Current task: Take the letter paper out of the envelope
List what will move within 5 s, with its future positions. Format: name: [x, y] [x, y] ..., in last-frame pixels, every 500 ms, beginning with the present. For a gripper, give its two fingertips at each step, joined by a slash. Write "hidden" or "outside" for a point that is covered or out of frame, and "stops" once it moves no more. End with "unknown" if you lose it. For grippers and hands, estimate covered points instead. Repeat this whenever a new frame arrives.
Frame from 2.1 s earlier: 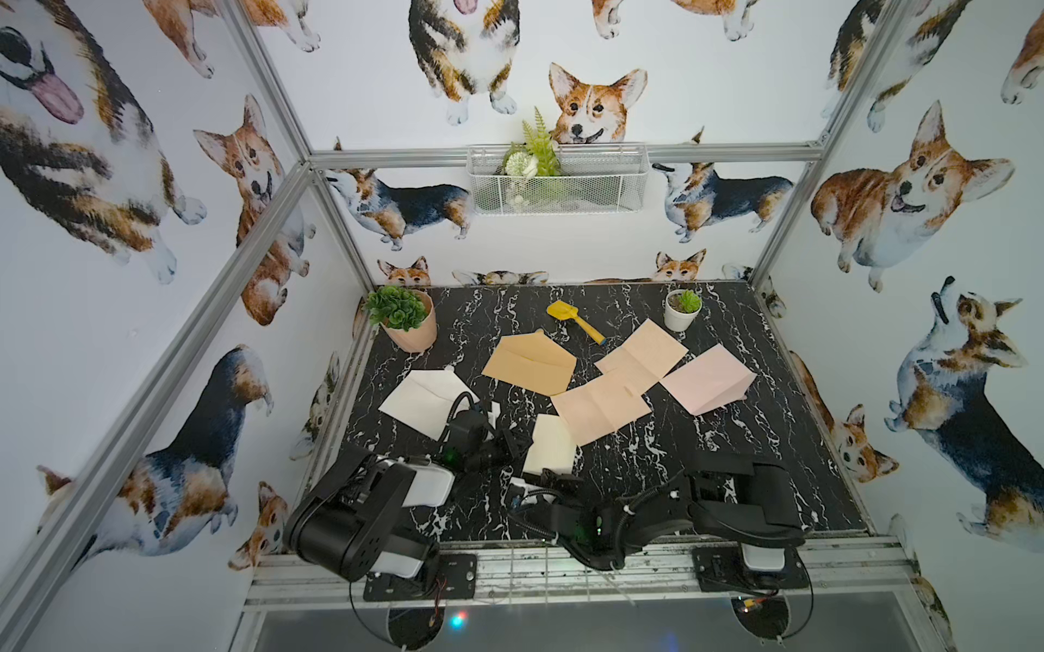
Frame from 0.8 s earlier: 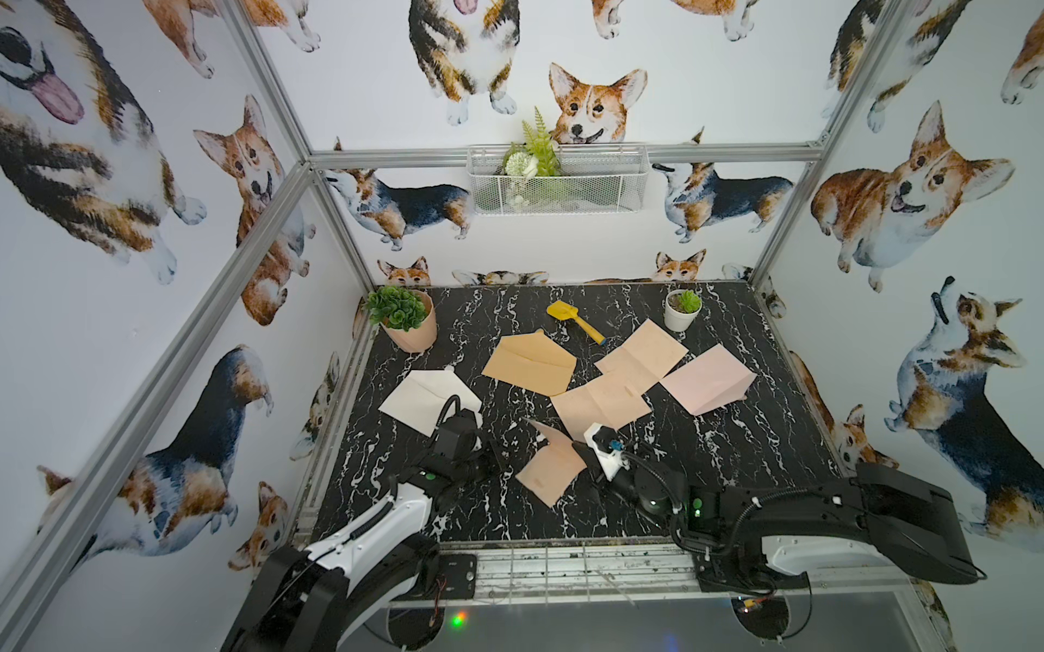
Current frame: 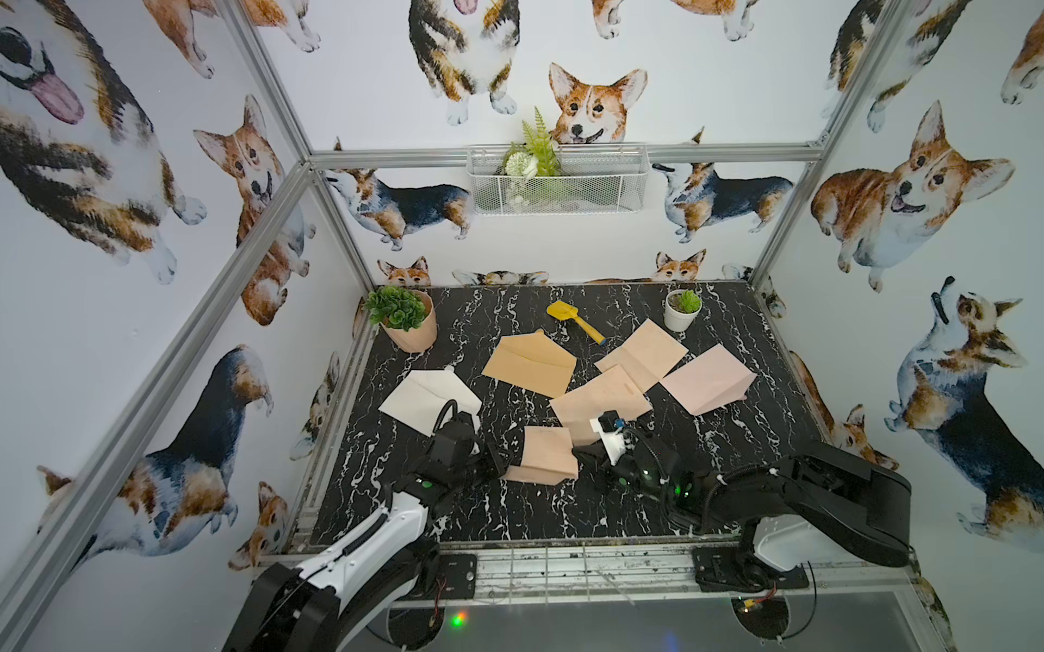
folded peach letter paper: [546, 456] [541, 453] [538, 454] [548, 467] [560, 467] [570, 461] [571, 454] [561, 452] [550, 446] [540, 438] [532, 442]
robot's left gripper: [502, 460]/[512, 455] [504, 458]/[514, 453] [519, 470]/[527, 466] [524, 483]/[534, 480] [545, 474]/[552, 472] [551, 471]/[556, 469] [555, 467]/[559, 466] [541, 473]/[545, 472] [528, 478]/[532, 477] stops
robot's right gripper: [573, 452]/[573, 452] [571, 453]/[571, 452] [563, 435]/[563, 435] [567, 437]/[568, 437] [567, 439]/[567, 439] [575, 431]/[586, 424] [573, 456]/[574, 455] [561, 458]/[562, 458] [536, 453]/[537, 452] [530, 446]/[530, 446] [516, 452]/[516, 451]

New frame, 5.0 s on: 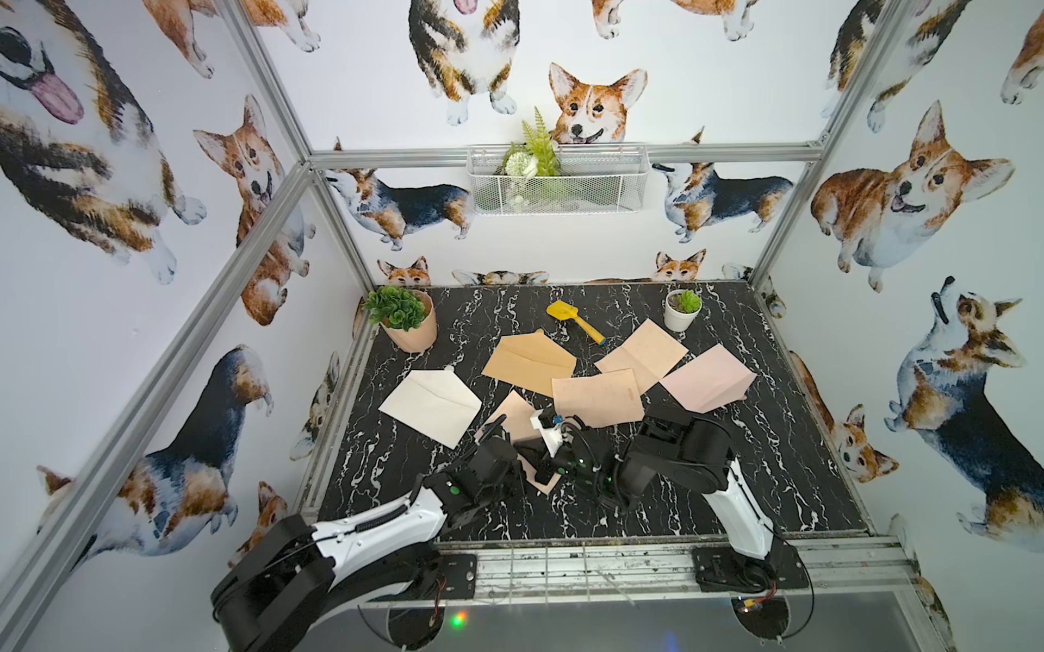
folded peach letter paper: [532, 442] [533, 450] [548, 448] [553, 449] [558, 450] [557, 452] [556, 455] [557, 455] [551, 456] [537, 458] [525, 458]
robot's left gripper: [523, 475]/[526, 475] [523, 466]/[526, 465] [527, 466]/[530, 466] [531, 465]/[534, 464] [520, 470]/[523, 469] [518, 459]/[520, 459] [538, 455]/[539, 455] [558, 454]/[558, 454] [554, 456]/[554, 456] [531, 456]/[531, 456] [511, 455]/[511, 455]
robot's right gripper: [516, 452]/[516, 451] [515, 462]/[515, 461] [530, 462]/[530, 461] [539, 463]/[540, 463] [556, 460]/[556, 460] [551, 458]/[552, 458] [566, 456]/[566, 456] [583, 452]/[584, 452] stops

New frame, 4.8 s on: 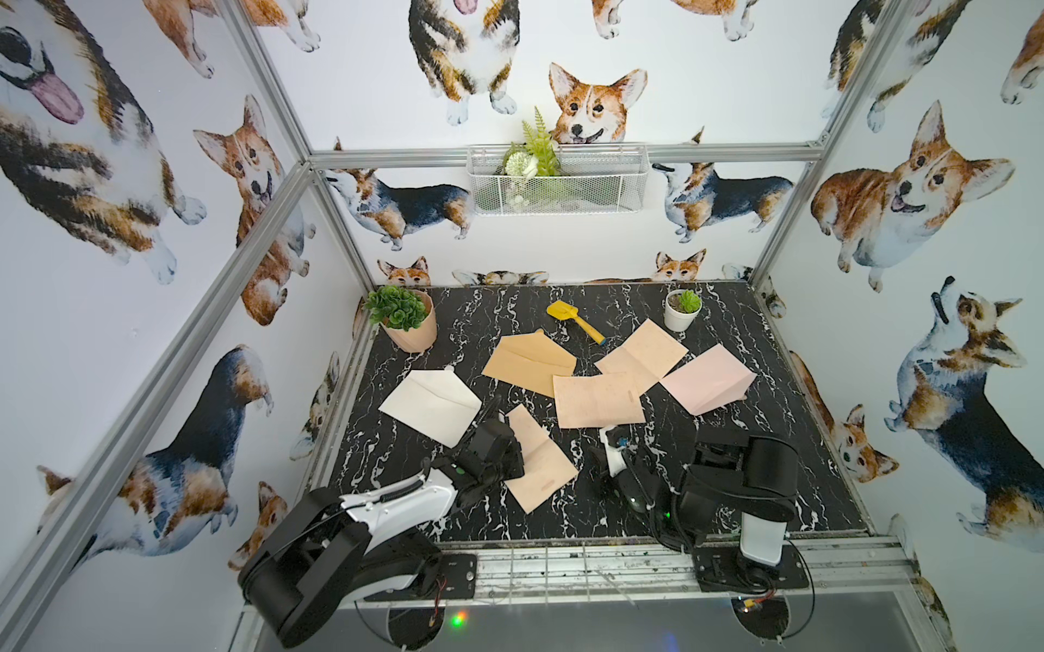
robot's left gripper: [518, 455]/[518, 455] [508, 454]/[508, 454] [493, 409]/[497, 408] [444, 371]/[464, 366] [432, 378]/[463, 376] [425, 379]/[456, 376] [427, 378]/[458, 376] [425, 382]/[460, 380] [431, 374]/[470, 376] stops
robot's right gripper: [589, 450]/[590, 450] [590, 450]/[590, 450] [628, 368]/[628, 368] [732, 369]/[744, 373] [708, 393]/[726, 396] [701, 379]/[721, 381] [702, 379]/[723, 381] [702, 379]/[723, 381] [693, 382]/[730, 384] [695, 381]/[731, 383] [713, 382]/[714, 382]

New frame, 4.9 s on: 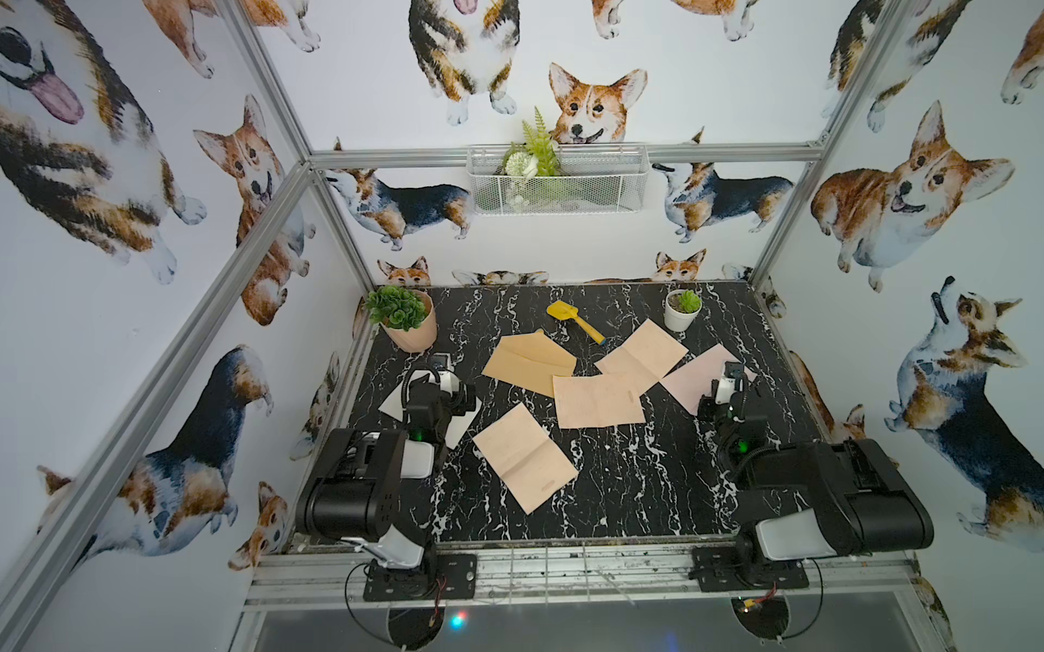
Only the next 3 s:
robot's left gripper: [431, 375]/[470, 377] [427, 373]/[466, 373] [431, 374]/[461, 374] [446, 374]/[446, 374] [437, 374]/[456, 374] [427, 374]/[466, 375] [426, 373]/[465, 373]
robot's right gripper: [713, 382]/[714, 382] [709, 382]/[717, 382] [694, 380]/[735, 383] stops

